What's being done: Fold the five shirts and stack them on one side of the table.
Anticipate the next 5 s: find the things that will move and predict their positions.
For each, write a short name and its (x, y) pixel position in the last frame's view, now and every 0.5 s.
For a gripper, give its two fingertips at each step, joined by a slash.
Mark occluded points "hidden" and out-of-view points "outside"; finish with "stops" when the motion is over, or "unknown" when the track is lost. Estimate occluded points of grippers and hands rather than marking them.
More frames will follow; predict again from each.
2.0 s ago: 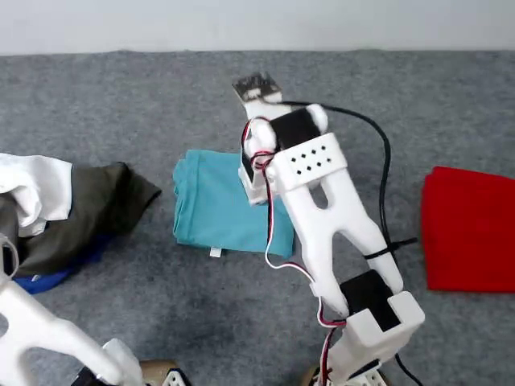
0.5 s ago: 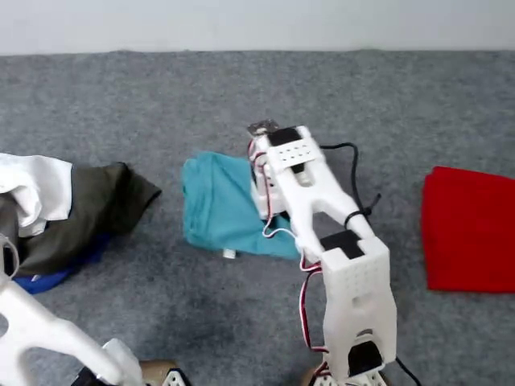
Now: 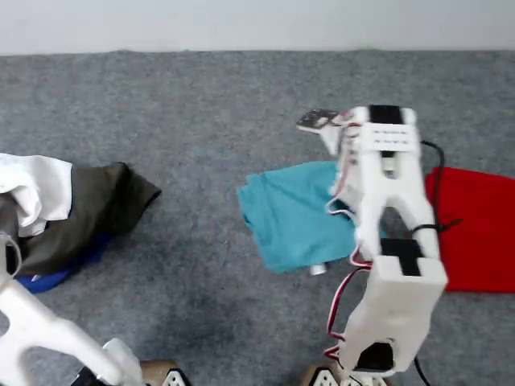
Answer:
teal folded shirt: (306, 213) (310, 198) stops
left gripper: outside (8, 216)/(14, 216) (8, 216)/(14, 216) (8, 216)/(14, 216) (8, 216)/(14, 216) (8, 216)/(14, 216) (8, 216)/(14, 216) (20, 216)/(27, 216) (42, 217)/(50, 218) (46, 219)/(54, 220) (46, 219)/(54, 220)
right gripper: (355, 183)/(358, 179) (351, 164)/(354, 156) (343, 163)/(354, 150) (307, 208)/(320, 192) (290, 208)/(304, 194) (273, 207)/(287, 195) (265, 202)/(279, 192) (284, 184)/(300, 176) (317, 168)/(340, 167) (329, 172)/(357, 179) (328, 181)/(353, 193)

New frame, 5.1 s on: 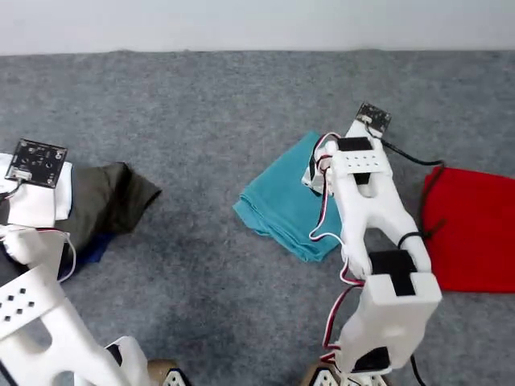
teal folded shirt: (312, 196) (312, 196) (312, 196) (311, 196) (310, 196) (354, 202) (430, 211) (477, 218) (480, 224) stops
right gripper: (327, 183)/(352, 195) (332, 177)/(354, 189) (338, 185)/(352, 193) (341, 180)/(351, 186) (344, 176)/(350, 179) (388, 179)/(393, 180) (460, 187)/(465, 185) (503, 194)/(510, 191) (489, 206)/(503, 200) (453, 229)/(471, 225) (456, 205)/(473, 202)

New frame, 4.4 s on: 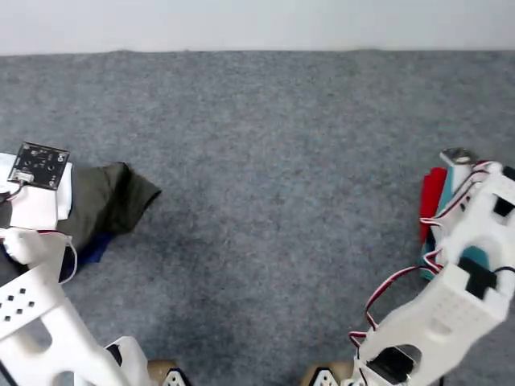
left gripper: (47, 220)/(56, 222) (47, 220)/(56, 222) (47, 220)/(56, 222) (47, 220)/(56, 222) (48, 221)/(56, 222) (48, 221)/(56, 223) (50, 225)/(58, 227) (59, 259)/(67, 259) (57, 262)/(67, 262) (43, 243)/(60, 242) (31, 214)/(57, 213)
right gripper: (452, 234)/(470, 230) (456, 210)/(473, 207) (459, 186)/(476, 183) (462, 183)/(478, 181) (486, 199)/(497, 197) outside outside (459, 228)/(468, 227) (416, 241)/(425, 242) (405, 254)/(413, 255) (403, 257)/(411, 258)

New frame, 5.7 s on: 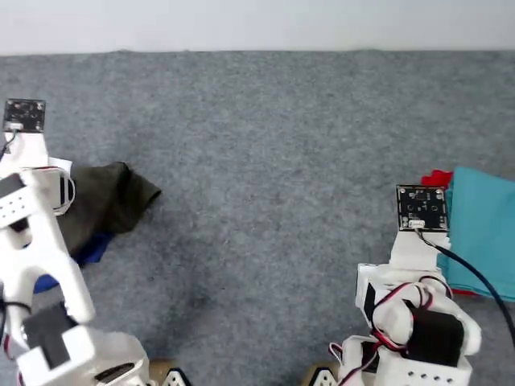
white printed shirt: (34, 188) (32, 182) (39, 161) (55, 143) (56, 151) (57, 159) (88, 141) (157, 121) (219, 151) (280, 181) (246, 190)
left gripper: (28, 186)/(55, 187) (34, 175)/(39, 175) (29, 126)/(35, 125) (83, 101)/(89, 101) (79, 115)/(85, 116) (75, 129)/(81, 130) (89, 107)/(95, 109) (134, 67)/(140, 69) (184, 81)/(190, 84) (234, 95)/(240, 99) (150, 129)/(155, 132)

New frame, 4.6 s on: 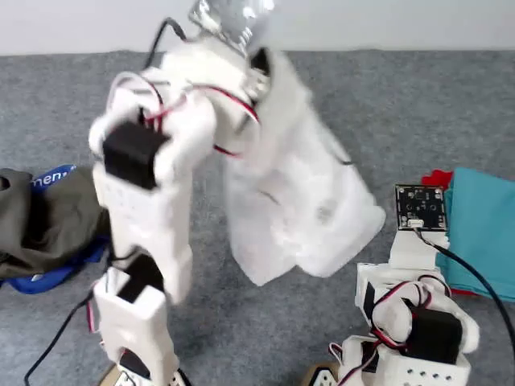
white printed shirt: (292, 187) (234, 191) (218, 195) (218, 195) (217, 195) (217, 195) (217, 195) (216, 193) (218, 187) (200, 181) (173, 188)
left gripper: (244, 98)/(250, 102) (126, 137)/(131, 139) (89, 142)/(101, 147) (167, 162)/(179, 175) (245, 182)/(258, 203) (309, 200)/(321, 225) (319, 207)/(325, 218) (326, 194)/(329, 200) (306, 145)/(310, 150) (220, 132)/(225, 136) (117, 159)/(122, 163)
right gripper: (401, 257)/(409, 258) (401, 257)/(409, 258) (401, 257)/(409, 258) (416, 262)/(424, 263) (431, 267)/(439, 267) (443, 270)/(451, 271) (443, 270)/(451, 271) (443, 270)/(451, 271) (443, 270)/(451, 271) (425, 265)/(433, 265) (384, 258)/(393, 256)

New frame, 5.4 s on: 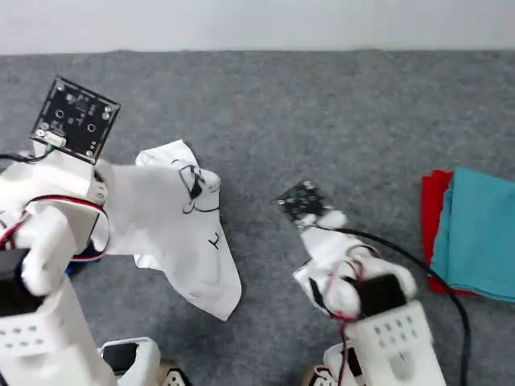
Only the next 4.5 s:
white printed shirt: (171, 224) (157, 224) (154, 225) (153, 225) (153, 225) (152, 223) (149, 217) (164, 212) (206, 214) (247, 216)
left gripper: (90, 201)/(97, 203) (53, 211)/(59, 212) (46, 218)/(52, 218) (45, 219)/(51, 220) (45, 219)/(51, 220) (45, 218)/(50, 219) (51, 215)/(56, 215) (72, 211)/(77, 212) (99, 211)/(105, 213) (127, 212)/(133, 215)
right gripper: (319, 258)/(327, 253) (232, 281)/(241, 262) (204, 299)/(210, 277) (200, 306)/(206, 286) (200, 301)/(203, 293) (206, 283)/(208, 278) (237, 238)/(240, 233) (285, 185)/(289, 180) (323, 169)/(327, 165) (361, 153)/(366, 149)

